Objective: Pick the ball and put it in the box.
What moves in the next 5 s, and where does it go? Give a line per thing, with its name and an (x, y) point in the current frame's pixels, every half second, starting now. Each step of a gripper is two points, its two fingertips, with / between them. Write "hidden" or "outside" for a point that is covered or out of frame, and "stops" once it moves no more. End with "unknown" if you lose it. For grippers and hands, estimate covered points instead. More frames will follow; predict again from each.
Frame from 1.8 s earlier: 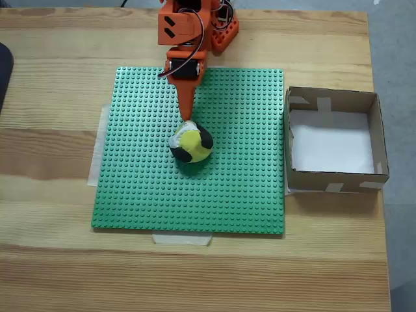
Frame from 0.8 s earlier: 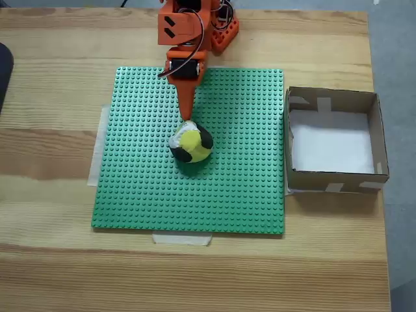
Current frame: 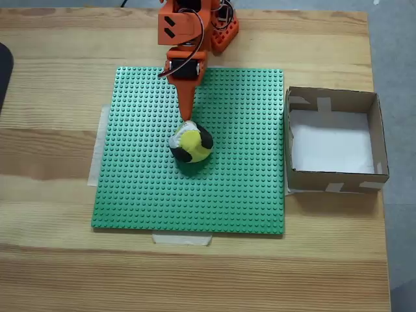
orange robot gripper: (186, 120)/(187, 118) (186, 120)/(187, 118) (186, 120)/(187, 118) (186, 117)/(187, 115) (184, 109)/(185, 107) (180, 107)/(180, 104) (177, 123)/(178, 110) (176, 144)/(180, 117) (180, 158)/(183, 121) (185, 161)/(187, 124) (185, 159)/(187, 126)

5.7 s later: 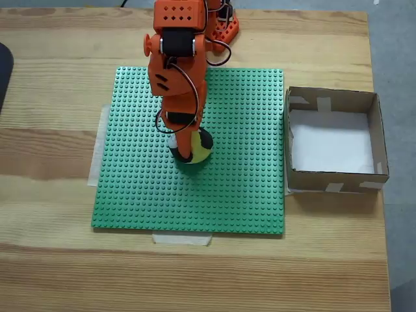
yellow, black and white ball: (191, 143) (195, 140) (199, 137) (211, 132) (257, 121) (303, 110) (339, 103) (334, 116) (330, 129) (335, 131) (335, 137)
orange robot gripper: (185, 157)/(187, 129) (190, 151)/(191, 125) (195, 145)/(195, 122) (209, 137)/(208, 118) (257, 125)/(252, 109) (305, 114)/(297, 100) (342, 106)/(331, 95) (338, 119)/(328, 107) (333, 131)/(325, 119) (340, 134)/(328, 119) (348, 129)/(332, 115)

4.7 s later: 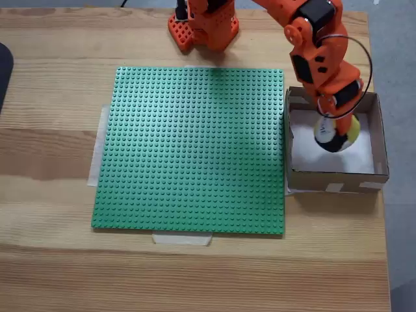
yellow, black and white ball: (337, 131) (335, 141) (333, 147) stops
orange robot gripper: (343, 135)/(330, 119) (351, 125)/(334, 112) (345, 110)/(330, 102) (305, 93)/(298, 90) (248, 90)/(247, 88) (215, 89)/(214, 87) (192, 97)/(193, 95) (189, 104)/(190, 102) (191, 109)/(191, 107) (193, 112)/(193, 110) (193, 113)/(193, 111)

